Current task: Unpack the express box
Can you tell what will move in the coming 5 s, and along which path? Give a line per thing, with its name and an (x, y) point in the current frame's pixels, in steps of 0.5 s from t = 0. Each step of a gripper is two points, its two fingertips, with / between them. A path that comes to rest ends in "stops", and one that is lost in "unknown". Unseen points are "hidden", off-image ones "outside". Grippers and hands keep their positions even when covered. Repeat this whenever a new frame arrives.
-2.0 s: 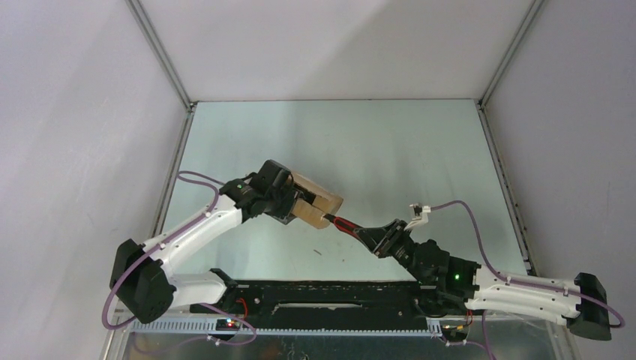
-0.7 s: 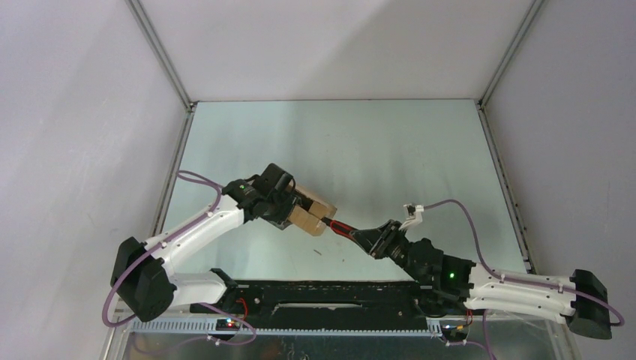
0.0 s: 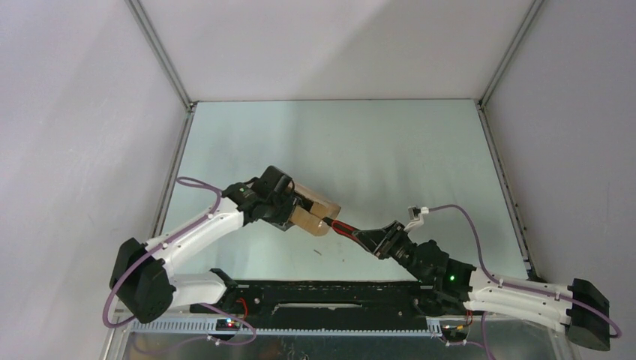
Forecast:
robot's right gripper: (353, 233)/(355, 234) (353, 234)/(355, 234) (358, 233)/(360, 233) (353, 233)/(355, 233) (348, 232)/(350, 233) (349, 233)/(351, 233) (346, 235)/(348, 235) (340, 234)/(342, 235) (347, 234)/(348, 235) stops

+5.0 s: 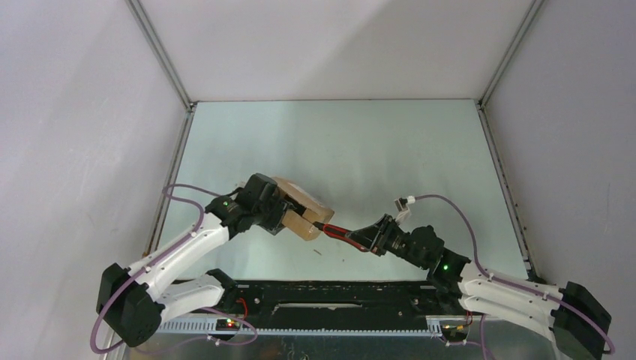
brown cardboard box: (297, 208) (303, 202) (297, 196) (301, 195) (305, 193) stops
red utility knife: (341, 235) (333, 249) (339, 254) (342, 250) (340, 242) (335, 233) stops
robot's left gripper: (286, 221)/(293, 207) (294, 216)/(300, 202) (287, 211)/(293, 197) (280, 214)/(299, 191) (273, 208)/(298, 191) (288, 222)/(308, 203) (302, 223)/(319, 205) (321, 215)/(322, 213) (320, 211)/(321, 209) (331, 213)/(332, 213) (333, 210)/(334, 210)
robot's right gripper: (346, 236)/(347, 237) (330, 254)/(331, 254) (335, 259)/(337, 260) (339, 256)/(341, 255) (342, 255)/(345, 253) (338, 237)/(342, 233) (332, 227)/(335, 223) (330, 228)/(333, 224) (332, 237)/(355, 214) (323, 250)/(328, 241) (325, 245)/(323, 246)

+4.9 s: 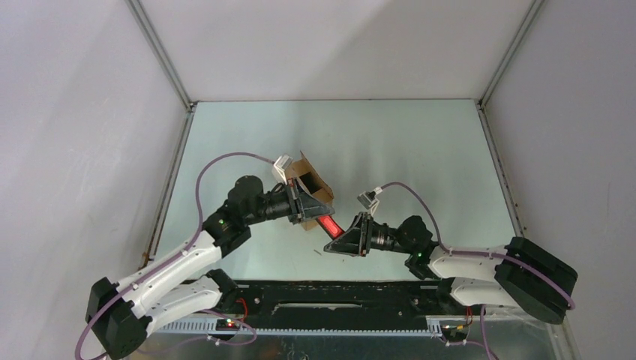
red utility knife: (334, 230) (335, 232) (338, 237) (340, 243) (341, 246) (340, 245) (337, 246) (334, 246) stops
robot's left gripper: (333, 210)/(334, 210) (335, 212)/(336, 212) (311, 219)/(327, 209) (286, 206)/(309, 191) (289, 202)/(312, 189) (294, 203)/(311, 193) (292, 206)/(307, 198) (294, 208)/(308, 201) stops
robot's right gripper: (324, 246)/(323, 246) (326, 245)/(326, 245) (329, 248)/(329, 248) (336, 258)/(337, 258) (336, 259)/(337, 260) (335, 259)/(336, 259) (332, 260)/(334, 261) (328, 260)/(329, 260) stops

